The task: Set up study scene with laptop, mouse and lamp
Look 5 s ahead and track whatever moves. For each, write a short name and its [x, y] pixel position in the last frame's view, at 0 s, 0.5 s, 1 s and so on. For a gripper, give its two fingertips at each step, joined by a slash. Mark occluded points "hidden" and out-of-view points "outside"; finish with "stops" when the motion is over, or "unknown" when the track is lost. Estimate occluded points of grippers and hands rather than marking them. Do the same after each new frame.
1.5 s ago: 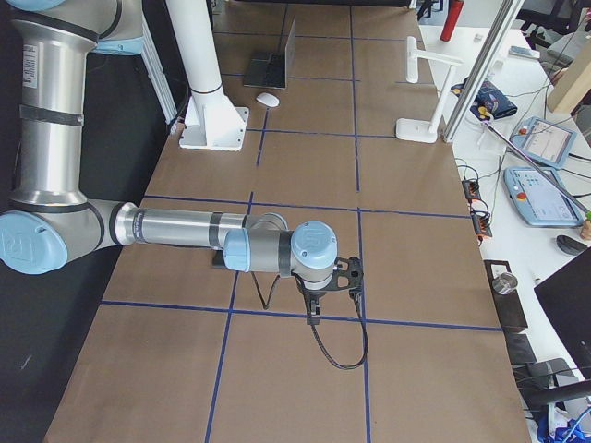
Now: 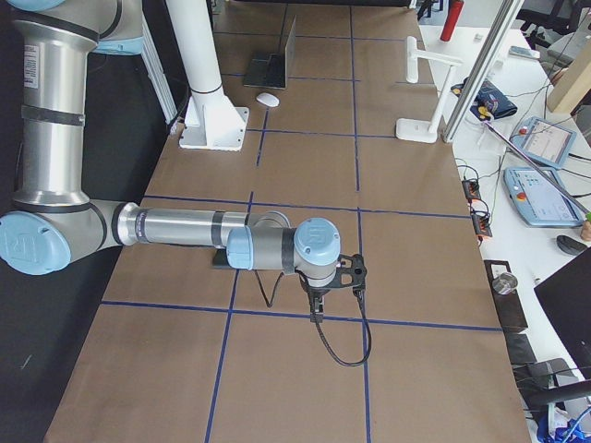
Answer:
robot's left gripper: outside outside outside outside outside/[306, 5] [286, 16]/[302, 22] [287, 21]/[303, 26] [285, 25]/[301, 30] [281, 30]/[297, 36] [282, 33]/[293, 37] [290, 31]/[291, 31]
robot's right gripper: [317, 280]/[317, 314] [323, 275]/[324, 309] [329, 272]/[331, 306] stops

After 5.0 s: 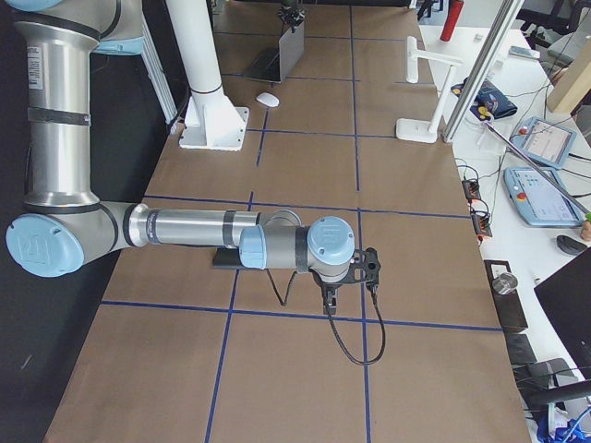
grey laptop: [278, 58] [299, 64] [320, 69] [330, 82] [333, 97] [336, 107] [339, 118] [340, 123] stops
robot's left gripper: [291, 30]/[292, 30] [309, 21]/[310, 21] [336, 28]/[337, 28] [351, 41]/[352, 41] [352, 63]/[353, 63] [358, 77]/[359, 77] [359, 84]/[360, 84] [356, 88]/[357, 88] [356, 88]/[357, 88] [353, 88]/[361, 87] [339, 69]/[359, 70]

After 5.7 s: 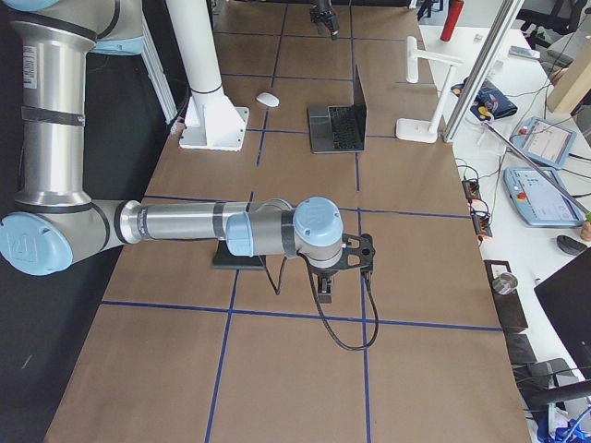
black mouse pad: [240, 251] [240, 251] [240, 251] [240, 251] [240, 251] [240, 251] [239, 251] [236, 252] [234, 252] [244, 241] [264, 222]
robot's left gripper: [320, 33]/[333, 38] [314, 29]/[323, 37] [308, 33]/[317, 41] [303, 38]/[312, 46] [301, 40]/[310, 48] stops
robot's right gripper: [328, 260]/[327, 294] [315, 236]/[310, 266] [291, 224]/[284, 251] [269, 226]/[262, 251] [256, 244]/[250, 268] [246, 251]/[241, 275] [240, 257]/[234, 281] [237, 264]/[235, 275] [230, 266]/[230, 266] [238, 259]/[238, 260] [267, 230]/[267, 230]

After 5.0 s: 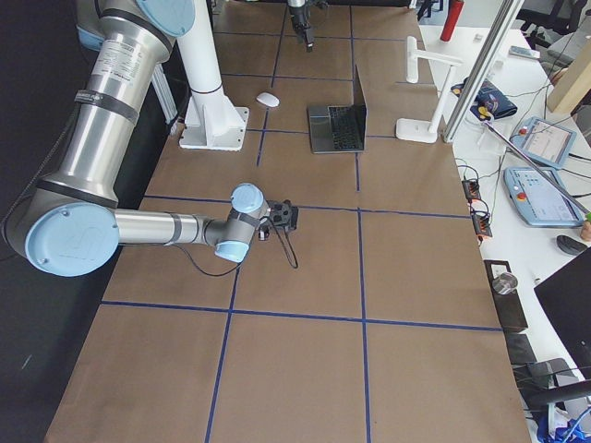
black mouse pad: [266, 220] [293, 189] [316, 168] [329, 165] stops
robot's left gripper: [300, 42]/[309, 50] [301, 42]/[310, 50] [302, 41]/[310, 50] [302, 41]/[310, 49] [302, 41]/[311, 49] [302, 41]/[310, 50] [293, 48]/[299, 58] [278, 61]/[279, 72] [272, 78]/[271, 88] [270, 84]/[266, 93] [269, 88]/[265, 97]
robot's right gripper: [269, 227]/[269, 227] [296, 193]/[296, 194] [316, 170]/[316, 170] [326, 167]/[326, 168] [332, 167]/[332, 169] [336, 160]/[337, 174] [343, 154]/[343, 174] [348, 163]/[350, 182] [349, 187]/[355, 208] [349, 193]/[356, 215] [348, 195]/[355, 217]

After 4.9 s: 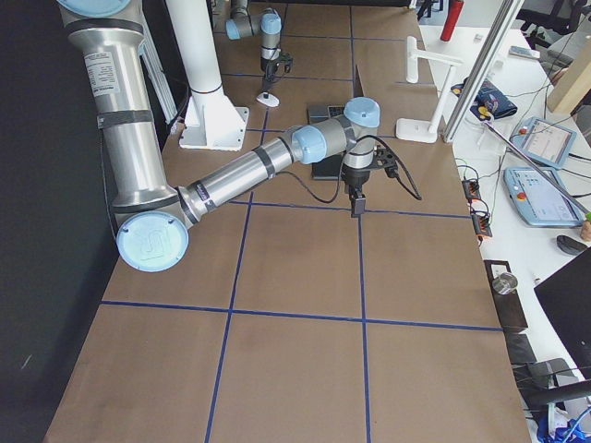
white computer mouse: [268, 100] [268, 100] [268, 100] [267, 100] [267, 100] [273, 95] [285, 96] [301, 117] [317, 137] hidden hidden
robot's left gripper: [269, 87]/[265, 97] [269, 90]/[264, 100] [268, 93]/[263, 103] [267, 95]/[263, 105] [267, 97]/[264, 104] [269, 91]/[266, 98] [285, 91]/[283, 98] [300, 115]/[299, 122] [317, 134]/[317, 142] [327, 149]/[328, 157] [329, 152]/[330, 160]
robot's right gripper: [348, 194]/[355, 217] [348, 196]/[355, 218] [349, 196]/[355, 218] [349, 195]/[355, 217] [349, 195]/[356, 217] [349, 194]/[355, 216] [349, 196]/[356, 219] [345, 213]/[354, 237] [340, 225]/[350, 251] stops

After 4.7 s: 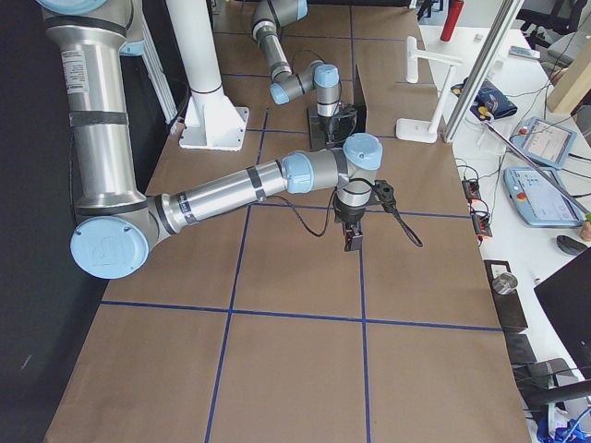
robot's left gripper: [329, 151]/[329, 159] [329, 152]/[330, 161] [329, 150]/[331, 161] [336, 141]/[341, 152] [338, 111]/[343, 120] [327, 69]/[327, 77] [325, 33]/[323, 42] [335, 4]/[333, 13] outside outside outside
robot's right gripper: [338, 224]/[348, 249] [339, 223]/[349, 249] [340, 222]/[349, 249] [337, 226]/[347, 252] [321, 249]/[330, 278] [308, 269]/[311, 302] [305, 276]/[307, 310] [304, 284]/[305, 317] stops

